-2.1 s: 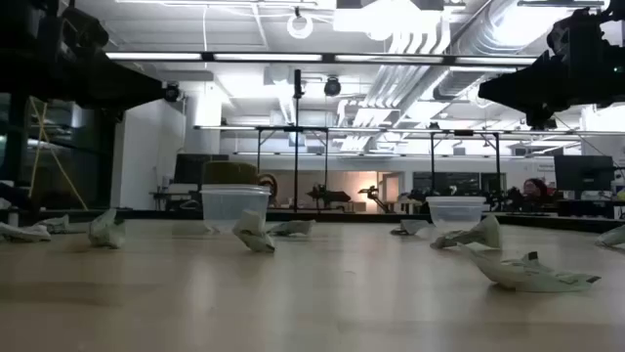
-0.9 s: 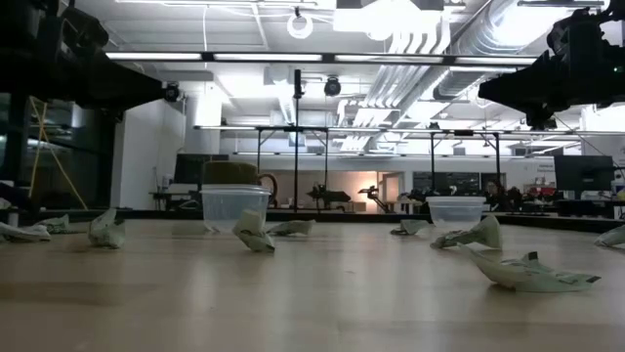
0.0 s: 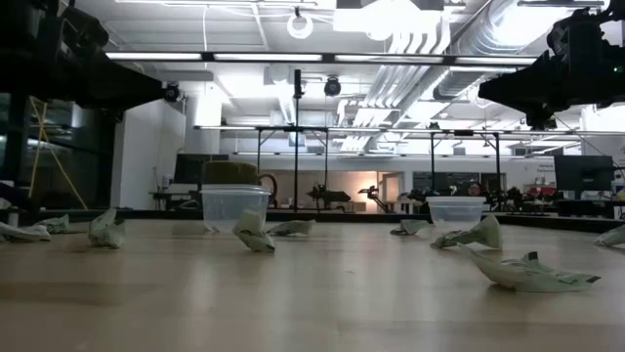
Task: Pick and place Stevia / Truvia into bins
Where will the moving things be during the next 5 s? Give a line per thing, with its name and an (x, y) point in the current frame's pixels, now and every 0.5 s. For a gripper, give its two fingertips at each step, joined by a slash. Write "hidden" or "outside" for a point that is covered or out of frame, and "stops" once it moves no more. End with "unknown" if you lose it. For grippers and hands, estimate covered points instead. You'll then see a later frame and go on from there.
crumpled green sweetener packet: (614, 237) (614, 237) (614, 237) (614, 237) (614, 237) (614, 237) (614, 237) (614, 237) (614, 237) (614, 237) (570, 222)
robot's right gripper: (481, 91)/(480, 94) (481, 91)/(480, 94) (481, 91)/(480, 94) (481, 82)/(479, 88) (481, 70)/(480, 74) (470, 70)/(462, 78) (490, 104)/(476, 119) (604, 179)/(582, 191) outside/(609, 217) outside/(614, 238) (608, 243)/(605, 243)

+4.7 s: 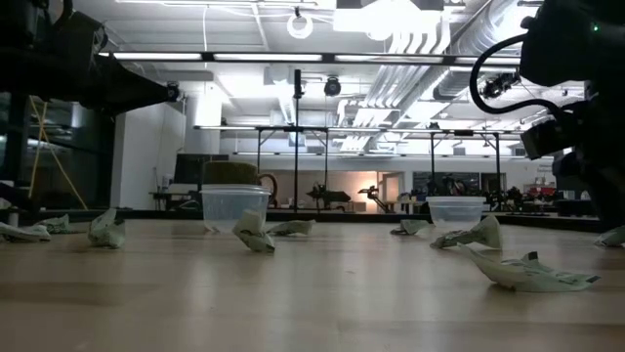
crumpled green sweetener packet: (614, 237) (541, 213) (468, 189) (449, 184) (451, 208) (451, 219) stops
crumpled green sweetener packet: (411, 228) (411, 228) (411, 228) (411, 228) (411, 228) (411, 228) (411, 228) (413, 207) (431, 171) (450, 179) (454, 209)
robot's right gripper: outside/(623, 243) (519, 221)/(518, 221) (439, 179)/(439, 179) (445, 185)/(445, 185) (429, 179)/(436, 181) (409, 179)/(398, 180) (410, 234)/(400, 229) (405, 231)/(403, 230) (432, 158)/(432, 158) (452, 186)/(454, 186) (426, 132)/(417, 150)

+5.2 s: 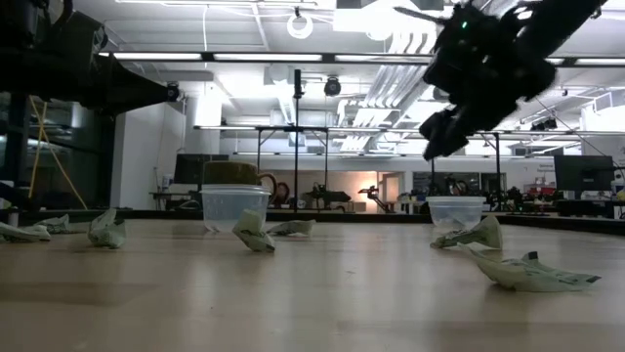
crumpled green sweetener packet: (471, 235) (471, 235) (468, 235) (422, 172) (438, 168) (452, 192) (453, 218) stops
robot's right gripper: (445, 142)/(425, 157) (494, 197)/(456, 203) (483, 249)/(460, 246) (422, 183)/(421, 183) (445, 169)/(445, 169) (458, 183)/(460, 183) (423, 119)/(411, 131) (499, 138)/(442, 152) (553, 229)/(473, 228) (566, 274)/(501, 266) (547, 223)/(477, 229)

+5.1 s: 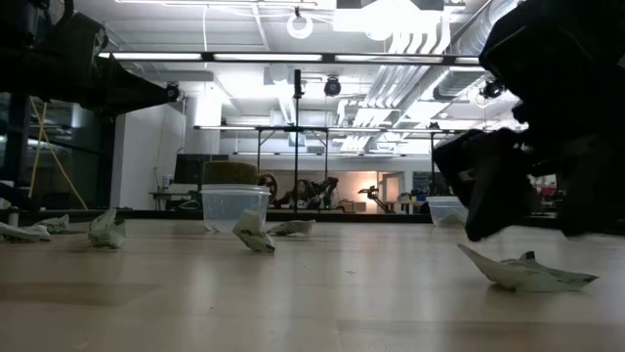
crumpled green sweetener packet: (525, 273) (516, 272) (391, 206) (295, 95) (243, 147) (234, 191) (232, 222) stops
crumpled green sweetener packet: (291, 228) (291, 228) (291, 228) (291, 228) (291, 228) (291, 228) (291, 228) (289, 229) (258, 205) (230, 169) (231, 186)
robot's right gripper: (561, 231)/(477, 236) (544, 302)/(483, 289) (366, 213)/(365, 213) (282, 92)/(282, 92) (234, 146)/(234, 146) (237, 157)/(240, 159) (295, 204)/(292, 209) (294, 234)/(293, 230) (260, 210)/(259, 210) (233, 173)/(234, 173) (229, 153)/(226, 158)

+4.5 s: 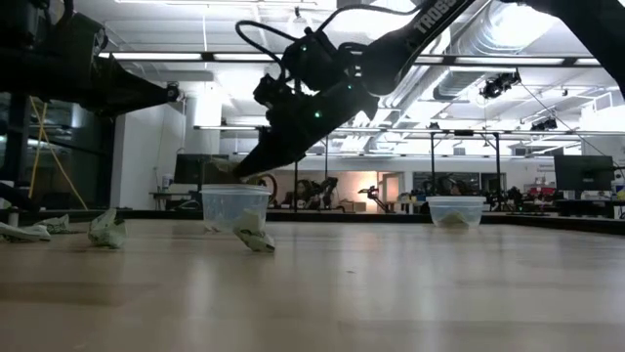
crumpled green sweetener packet: (230, 169) (231, 186) (232, 203) (232, 217) stops
crumpled green sweetener packet: (253, 233) (253, 233) (253, 233) (253, 233) (252, 232) (246, 226) (236, 194) (233, 168) (233, 193) (233, 213) (233, 213)
robot's right gripper: (233, 173)/(234, 173) (229, 153)/(226, 158) (247, 173)/(221, 174) (268, 217)/(238, 210) (263, 221)/(238, 215) (263, 250)/(242, 243) (209, 178)/(208, 175) (239, 165)/(238, 165) (240, 131)/(241, 134) (351, 82)/(351, 85) (447, 71)/(446, 73)

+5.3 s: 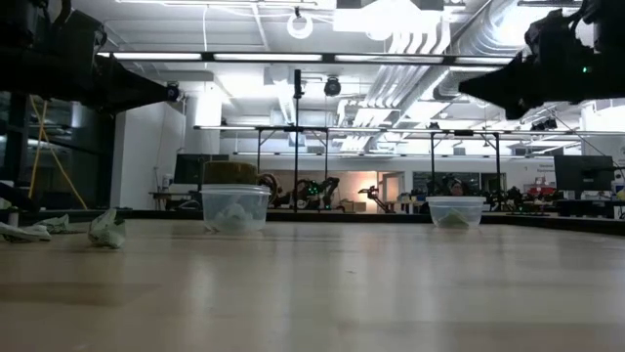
crumpled green sweetener packet: (54, 225) (54, 225) (54, 225) (54, 225) (66, 221) (125, 198) (180, 180) (235, 161) (246, 208) stops
robot's left gripper: (166, 97)/(167, 92) (167, 131)/(155, 109) (117, 202)/(108, 193) (64, 227)/(57, 225) (56, 232)/(53, 233) (194, 156)/(194, 155) (233, 132)/(233, 132) (238, 159)/(239, 162) (231, 145)/(226, 139) (82, 173)/(87, 161) (21, 223)/(25, 220)
robot's right gripper: (458, 86)/(458, 88) (458, 101)/(458, 103) (459, 107)/(459, 109) (459, 111)/(459, 113) (460, 115)/(460, 117) (460, 117)/(460, 118) (460, 118)/(460, 119) (460, 119)/(460, 120) (461, 119)/(461, 120) stops

